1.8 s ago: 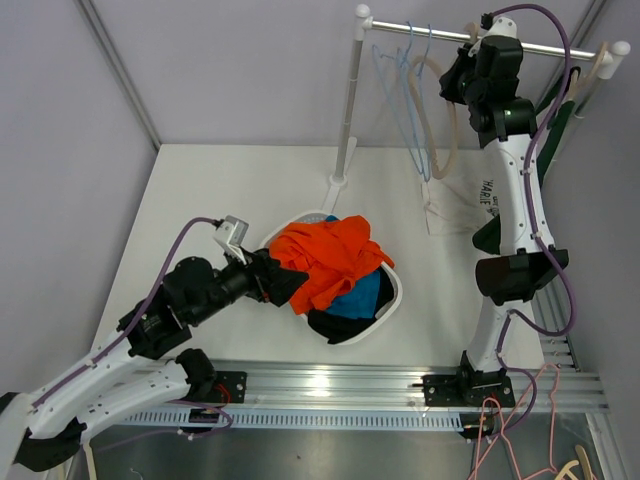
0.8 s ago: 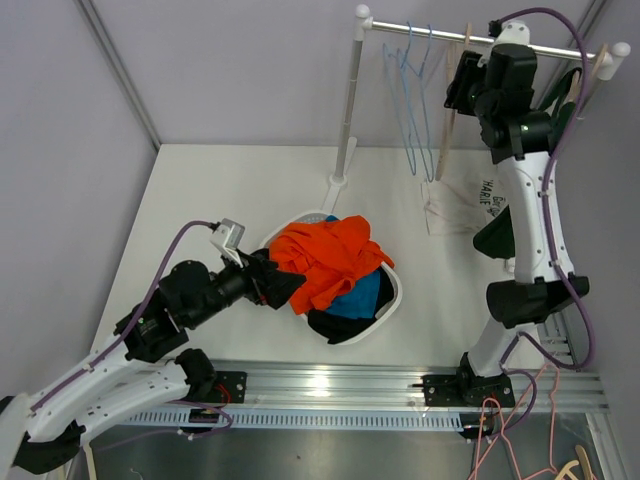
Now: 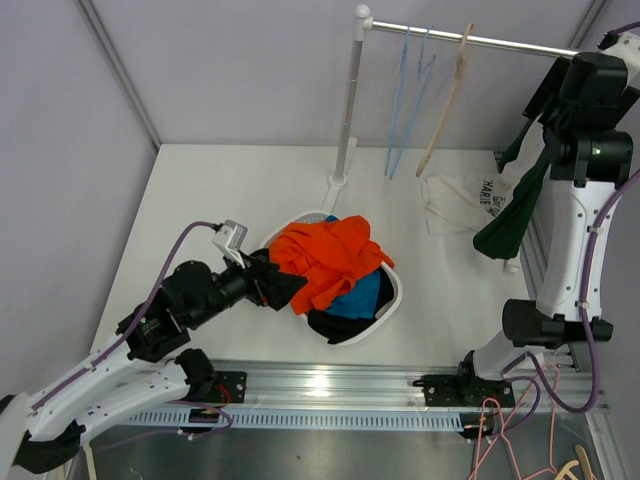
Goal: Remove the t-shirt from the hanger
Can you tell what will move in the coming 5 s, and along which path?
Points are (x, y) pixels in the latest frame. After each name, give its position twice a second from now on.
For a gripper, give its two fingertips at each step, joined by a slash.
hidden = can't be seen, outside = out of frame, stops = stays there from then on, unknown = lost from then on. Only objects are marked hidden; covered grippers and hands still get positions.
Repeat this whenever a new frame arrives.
green and white t-shirt: (503, 185) (503, 185) (503, 185) (502, 185) (500, 183) (494, 177) (485, 167) (482, 164) (480, 163) (476, 169) (468, 196)
beige hanger: (568, 108) (568, 108) (568, 108) (569, 108) (568, 108) (552, 107) (525, 104) (519, 103) (513, 101) (509, 109) (514, 141)
blue wire hanger: (398, 100) (391, 98) (387, 96) (386, 95) (387, 95) (386, 96) (386, 96) (389, 97) (392, 97) stops
robot's left gripper: (281, 266)/(307, 278) (284, 270)/(311, 280) (284, 265)/(312, 275) (284, 261)/(312, 271) (283, 259)/(312, 268) (286, 259)/(314, 268) (285, 258)/(314, 267) (285, 258)/(313, 267) (285, 258)/(313, 267) (285, 256)/(314, 266) (316, 243)/(346, 263)
robot's right gripper: (547, 104)/(588, 123) (549, 98)/(585, 115) (557, 94)/(583, 106) (572, 89)/(581, 93) (579, 90)/(580, 90) (568, 86)/(569, 86) (522, 79)/(523, 79) (520, 78)/(524, 79) (521, 76)/(521, 76) (510, 66)/(510, 66) (530, 88)/(530, 88)

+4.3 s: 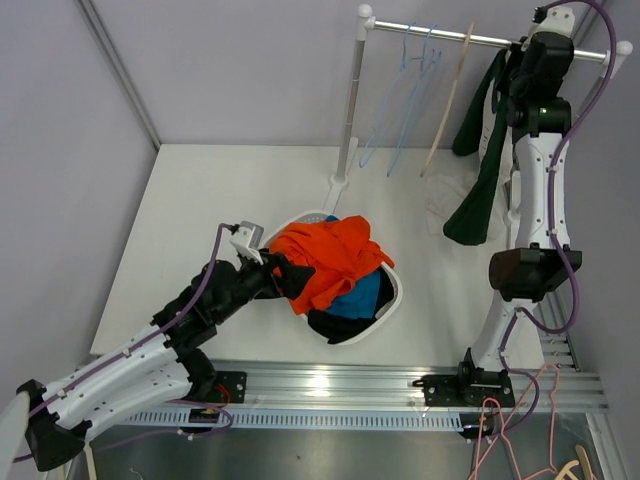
green and white t-shirt: (478, 160) (471, 187) (459, 216) (451, 233) (454, 228) (455, 226) (450, 258) (437, 248) (411, 208) (385, 232) (343, 193)
beige hanger: (507, 98) (512, 130) (512, 160) (506, 178) (503, 175) (503, 168) (515, 164) (498, 189) (494, 207) (503, 223) (509, 195)
robot's left gripper: (285, 257)/(313, 267) (297, 244)/(327, 258) (365, 265)/(388, 304) (432, 253)/(456, 297) (461, 254)/(483, 293) (464, 273)/(464, 273) (436, 327)/(436, 327) (427, 306)/(427, 306) (396, 151)/(396, 151) (383, 185)/(383, 185) (296, 93)/(296, 93)
robot's right gripper: (512, 71)/(512, 72) (522, 66)/(522, 66) (518, 138)/(519, 138) (520, 145)/(520, 146) (517, 146)/(517, 146) (513, 138)/(513, 138) (531, 137)/(531, 138) (512, 139)/(512, 139) (507, 147)/(508, 147) (524, 166)/(524, 166) (532, 147)/(532, 148)

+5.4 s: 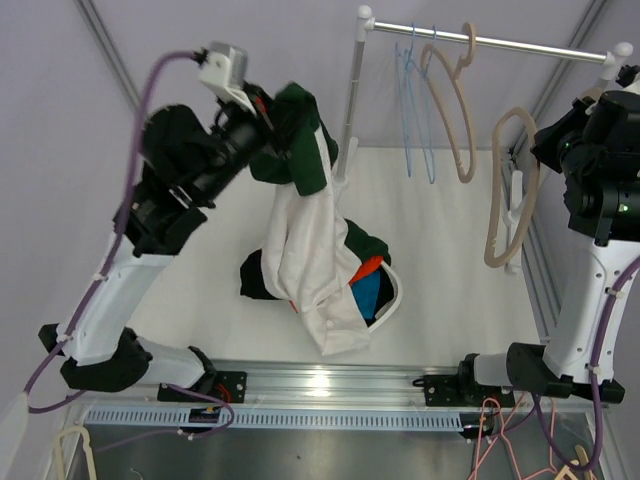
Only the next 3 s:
green and white t-shirt: (314, 225) (328, 277) (334, 274) stops
beige hanger: (517, 182) (519, 142) (516, 121) (498, 112) (484, 109) (477, 108) (470, 110)
white laundry basket with clothes: (329, 277) (330, 277) (338, 273) stops
robot's left gripper: (309, 103)/(309, 103) (316, 285)/(316, 285) (329, 279)/(358, 282) (298, 264)/(328, 270) (284, 256)/(315, 263) (273, 257)/(304, 264) (234, 257)/(263, 267)
robot's right gripper: (543, 135)/(543, 135) (534, 96)/(535, 96) (525, 66)/(525, 66) (497, 73)/(497, 73) (465, 75)/(480, 75) (502, 84)/(535, 90) (474, 191)/(513, 196)

